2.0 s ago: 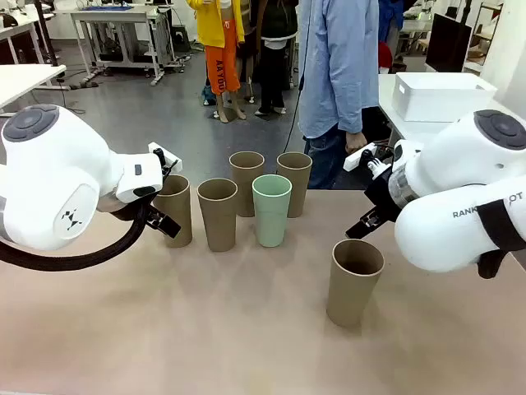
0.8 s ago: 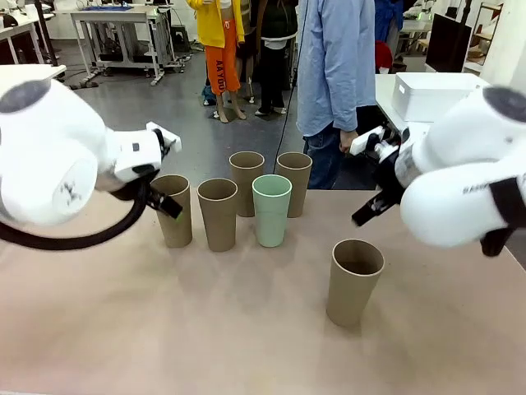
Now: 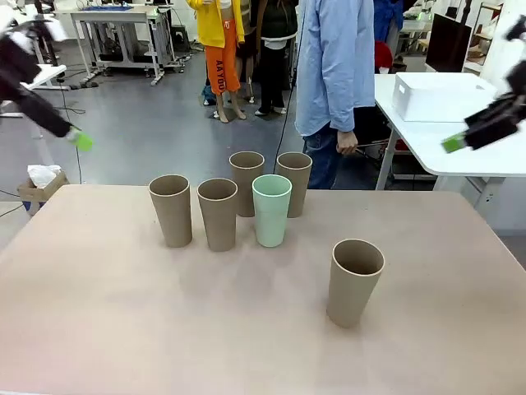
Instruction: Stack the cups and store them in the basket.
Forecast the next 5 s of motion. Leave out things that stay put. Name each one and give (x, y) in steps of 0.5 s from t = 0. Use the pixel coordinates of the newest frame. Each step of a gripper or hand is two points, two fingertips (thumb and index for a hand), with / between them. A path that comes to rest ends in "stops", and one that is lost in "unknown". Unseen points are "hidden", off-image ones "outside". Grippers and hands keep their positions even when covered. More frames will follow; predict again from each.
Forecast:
hand on the left: (357, 148)/(352, 153) (357, 148)/(352, 153) (356, 149)/(351, 154) (356, 149)/(351, 154) (355, 147)/(350, 152) (351, 146)/(346, 150) (346, 144)/(342, 148) (342, 142)/(339, 146) (317, 151)/(312, 156) (286, 167)/(278, 173) (239, 181)/(233, 187)
robot's left gripper: (90, 146)/(80, 134) (36, 144)/(41, 125) (29, 153)/(39, 130) (30, 158)/(41, 134) stops
robot's right gripper: (465, 125)/(443, 145) (510, 126)/(499, 149) (513, 134)/(508, 157) (514, 134)/(512, 158) (514, 138)/(511, 160) stops

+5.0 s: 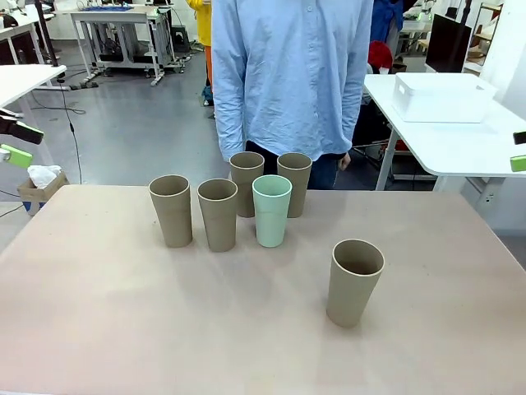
hand on the right: (339, 166)/(343, 170) (330, 184)/(334, 188) (337, 184)/(341, 188) (334, 184)/(338, 189) stops
robot's left gripper: (30, 159)/(41, 136) (30, 159)/(41, 136) (30, 159)/(41, 136) (30, 159)/(41, 136) (30, 159)/(41, 136) (42, 153)/(52, 132) (89, 177)/(96, 157) (111, 205)/(119, 183) (109, 203)/(116, 180) (120, 224)/(130, 199) (123, 221)/(132, 196)
robot's right gripper: (516, 139)/(513, 161) (516, 140)/(513, 162) (516, 140)/(513, 162) (516, 140)/(514, 162) (516, 140)/(514, 162) (498, 139)/(497, 163) (442, 177)/(447, 202) (437, 228)/(450, 259) (434, 230)/(446, 261) (395, 234)/(404, 265) (376, 249)/(386, 279)

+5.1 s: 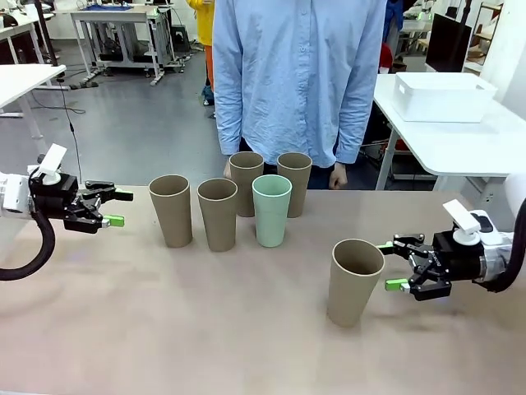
robot's left gripper: (123, 220)/(132, 195) (124, 220)/(133, 195) (131, 221)/(141, 196) (138, 221)/(146, 196) (143, 220)/(151, 196) (153, 222)/(161, 198) (159, 221)/(167, 197) (162, 217)/(168, 195) (166, 217)/(173, 195) (171, 218)/(179, 197) (180, 225)/(188, 204)
robot's right gripper: (375, 252)/(386, 283) (373, 255)/(385, 286) (367, 259)/(383, 289) (362, 266)/(382, 296) (359, 268)/(381, 297) (359, 268)/(381, 298) (358, 271)/(379, 300) (348, 270)/(368, 298) (338, 276)/(359, 305) (332, 280)/(354, 310) (330, 279)/(351, 308)

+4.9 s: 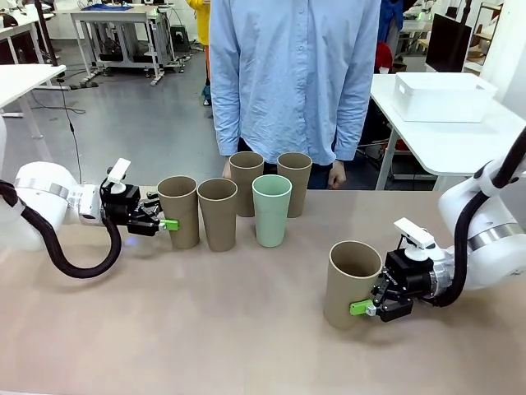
brown cup: (179, 211) (179, 211) (180, 212) (180, 212) (179, 211) (174, 209) (151, 216) (129, 223) (127, 223) (128, 219) (128, 219)
brown cup: (350, 283) (350, 283) (350, 283) (348, 282) (348, 281) (349, 270) (370, 237) (393, 208) (403, 223) (400, 233) (399, 235)
robot's left gripper: (178, 224)/(187, 203) (183, 225)/(191, 204) (186, 226)/(194, 205) (188, 223)/(196, 204) (192, 220)/(197, 207) (186, 221)/(193, 203) (154, 211)/(164, 190) (138, 240)/(152, 215) (136, 237)/(150, 212) stops
robot's right gripper: (330, 278)/(351, 308) (329, 280)/(350, 309) (328, 278)/(350, 307) (327, 278)/(345, 302) (327, 281)/(338, 297) (328, 271)/(345, 297) (342, 219)/(353, 243) (373, 200)/(385, 219) (379, 217)/(395, 238) (376, 227)/(391, 252) (376, 227)/(391, 252)

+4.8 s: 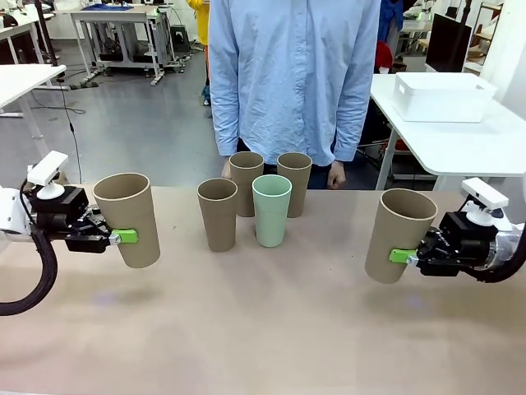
brown cup: (247, 184) (247, 184) (247, 184) (240, 159) (182, 103) (125, 124) (121, 176) (122, 193) stops
brown cup: (293, 184) (293, 184) (293, 184) (307, 159) (372, 116) (416, 149) (410, 197) (407, 211) stops
brown cup: (219, 214) (219, 214) (219, 214) (219, 214) (219, 214) (219, 214) (219, 214) (219, 212) (219, 207) (206, 192) (146, 134)
mint green cup: (271, 210) (271, 210) (271, 210) (271, 210) (271, 210) (271, 210) (271, 210) (273, 207) (275, 202) (295, 188) (383, 135)
hand on the left: (233, 178)/(227, 184) (246, 169)/(234, 173) (259, 160)/(241, 163) (257, 132)/(228, 131) (203, 87)/(158, 56) (156, 104)/(95, 71) (150, 145)/(80, 140) (171, 163)/(111, 167) (207, 168)/(167, 174) (225, 161)/(195, 165) (175, 103)/(115, 92)
hand on the right: (328, 184)/(333, 188) (311, 171)/(318, 179) (295, 159)/(304, 169) (301, 126)/(320, 134) (358, 83)/(405, 58) (389, 114)/(453, 70) (386, 156)/(454, 153) (357, 167)/(413, 182) (310, 164)/(345, 174) (288, 151)/(311, 152) (361, 100)/(417, 77)

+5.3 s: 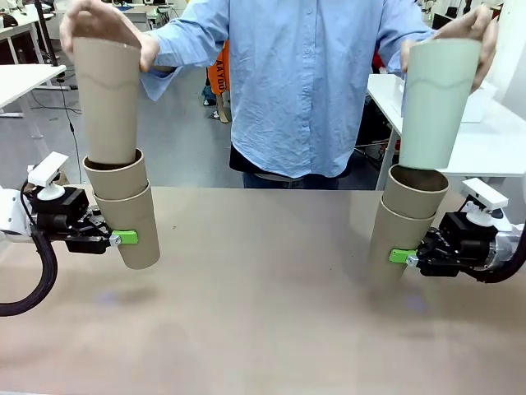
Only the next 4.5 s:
brown cup: (109, 100) (112, 153) (114, 169) stops
mint green cup: (436, 103) (422, 165) (417, 186) stops
hand on the left: (145, 69)/(67, 48) (144, 119)/(66, 117) (193, 128)/(156, 136) (229, 146)/(221, 154) (234, 183)/(229, 187) (230, 182)/(226, 187) (227, 182)/(222, 187) (225, 182)/(221, 187) (233, 183)/(228, 187) (241, 183)/(236, 188)
hand on the right: (404, 69)/(480, 31) (397, 121)/(472, 121) (382, 138)/(417, 151) (359, 153)/(366, 158) (335, 179)/(339, 184) (332, 179)/(336, 184) (329, 179)/(334, 184) (327, 180)/(332, 185) (330, 182)/(335, 187) (332, 185)/(337, 190)

